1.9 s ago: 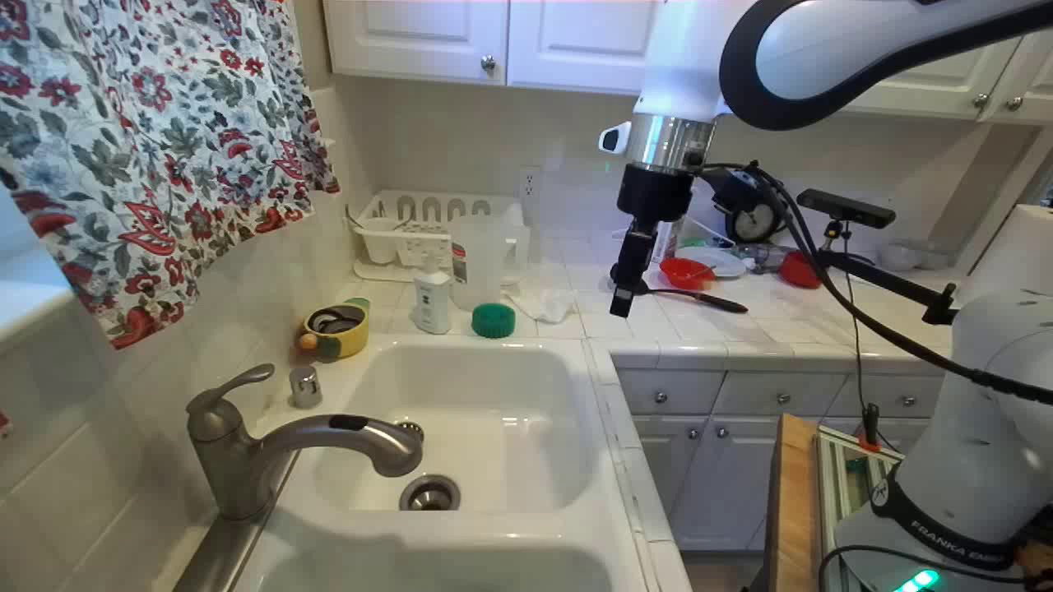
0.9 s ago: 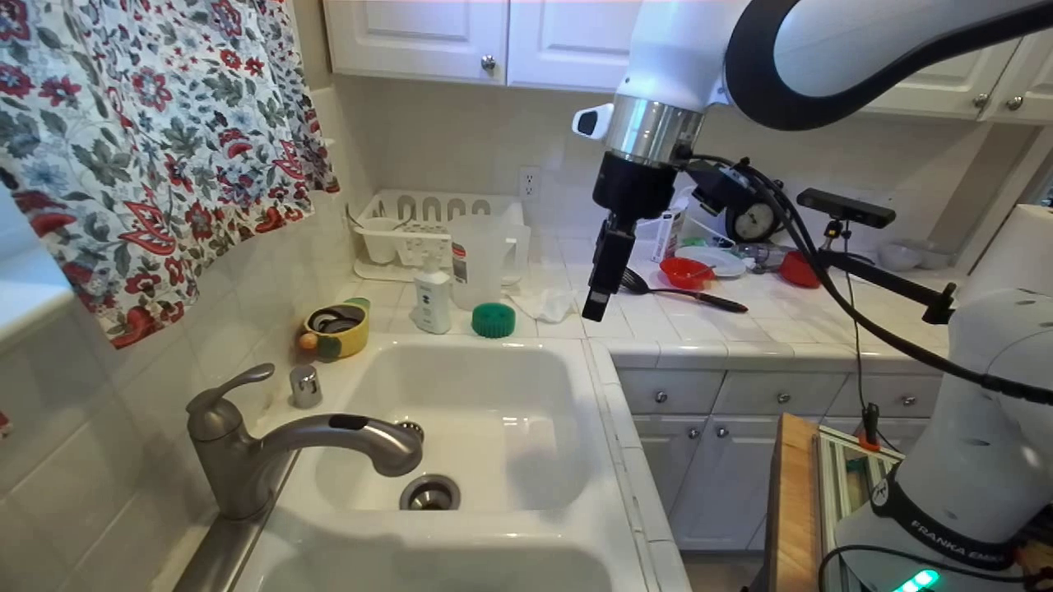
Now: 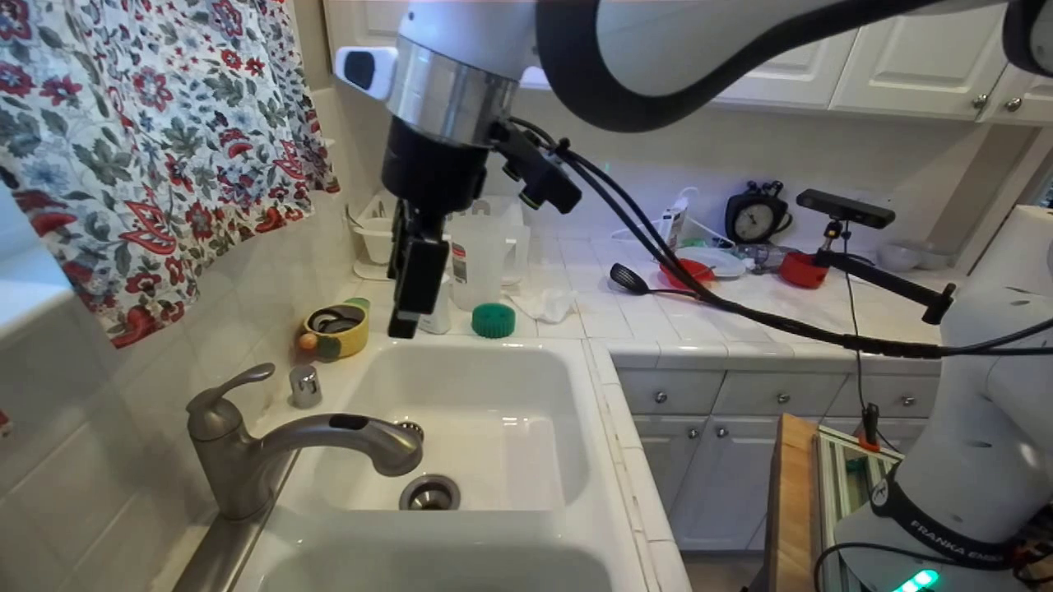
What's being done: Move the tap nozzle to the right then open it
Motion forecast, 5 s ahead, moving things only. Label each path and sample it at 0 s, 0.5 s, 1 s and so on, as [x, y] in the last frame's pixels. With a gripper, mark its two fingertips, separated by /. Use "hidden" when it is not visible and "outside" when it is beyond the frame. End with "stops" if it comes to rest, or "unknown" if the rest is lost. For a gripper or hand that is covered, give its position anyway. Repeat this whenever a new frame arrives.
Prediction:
gripper: [399, 277]/[401, 330] [310, 309]/[306, 369] [294, 319]/[286, 379] [277, 384]/[269, 421] [229, 415]/[228, 417] [242, 389]/[242, 389] [254, 375]/[254, 375] [257, 356]/[257, 356] [275, 360]/[275, 360] [280, 402]/[280, 402] [291, 417]/[289, 420]

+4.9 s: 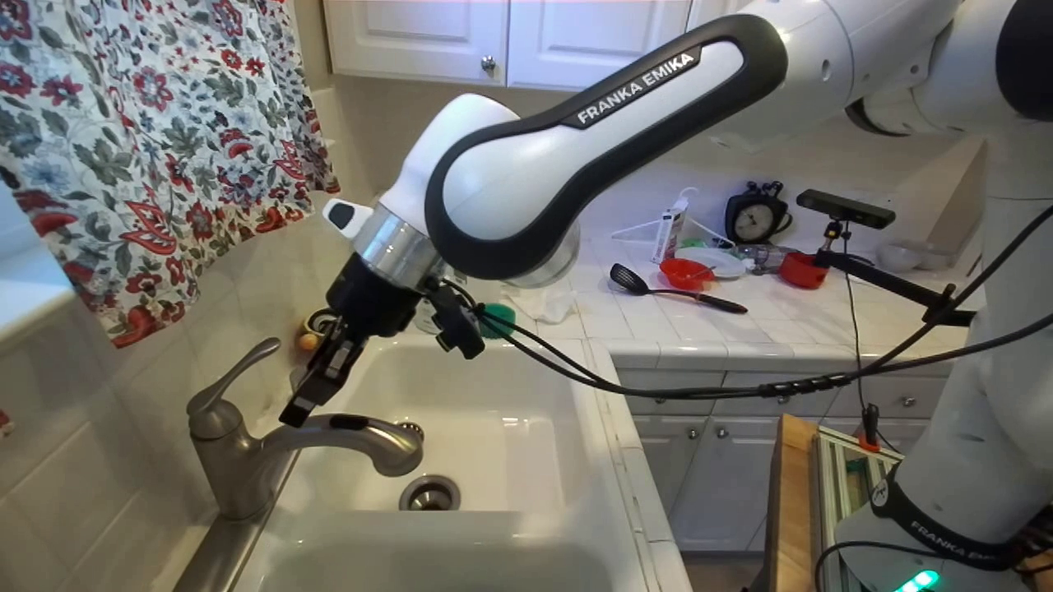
metal tap lever handle: [229, 377] [229, 377] [229, 377] [229, 377] [229, 377] [229, 377] [229, 377] [228, 377] [227, 377] [218, 378] [203, 379]
gripper: [292, 420]/[291, 420] [314, 355]/[303, 370] [353, 319]/[327, 329] [351, 323]/[321, 326] [330, 335]/[289, 325] [317, 334]/[268, 311] [295, 343]/[261, 325] [285, 353]/[255, 338] [271, 347]/[258, 339] [261, 345]/[248, 338] [238, 341]/[228, 335]

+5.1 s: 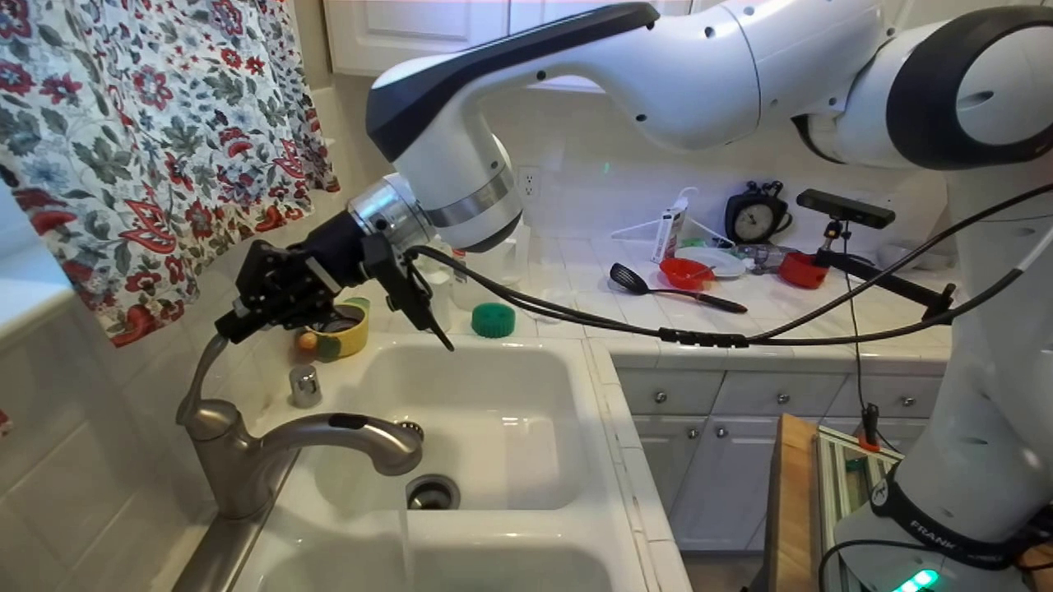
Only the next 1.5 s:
gripper: [234, 339]/[224, 334] [251, 344]/[219, 327] [329, 335]/[278, 315] [394, 325]/[350, 337]

